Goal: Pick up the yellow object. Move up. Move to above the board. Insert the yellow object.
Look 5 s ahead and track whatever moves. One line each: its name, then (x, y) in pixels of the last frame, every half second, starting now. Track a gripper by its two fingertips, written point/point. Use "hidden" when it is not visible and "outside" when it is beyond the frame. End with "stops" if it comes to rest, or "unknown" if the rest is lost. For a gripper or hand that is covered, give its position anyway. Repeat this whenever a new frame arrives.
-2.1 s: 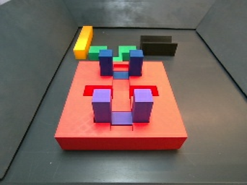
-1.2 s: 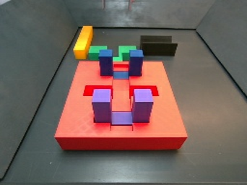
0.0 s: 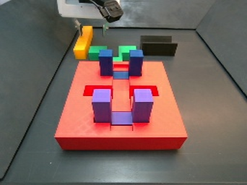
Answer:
yellow bar: (84, 42) (84, 42) (84, 42) (84, 42) (85, 41) (86, 40) (87, 40) (86, 38) (82, 22) (74, 1) hidden
gripper: (103, 36)/(82, 35) (98, 37)/(76, 36) (96, 39)/(75, 38) (97, 42)/(75, 41) (91, 42)/(82, 41) (93, 41)/(83, 41) (93, 39)/(83, 39) (93, 41)/(83, 40) (91, 23)/(81, 22) outside outside

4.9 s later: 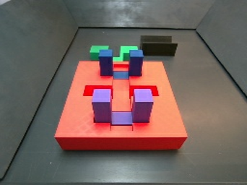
yellow bar: hidden hidden hidden hidden (138, 19) (126, 49) (125, 57) (124, 62) (124, 68) (124, 73) (122, 81)
gripper: outside outside outside outside (148, 12)/(127, 11) (135, 47)/(116, 46) (134, 55)/(115, 54) (132, 59)/(113, 58) (132, 63)/(114, 62) (132, 67)/(114, 66) (130, 78)/(112, 76)

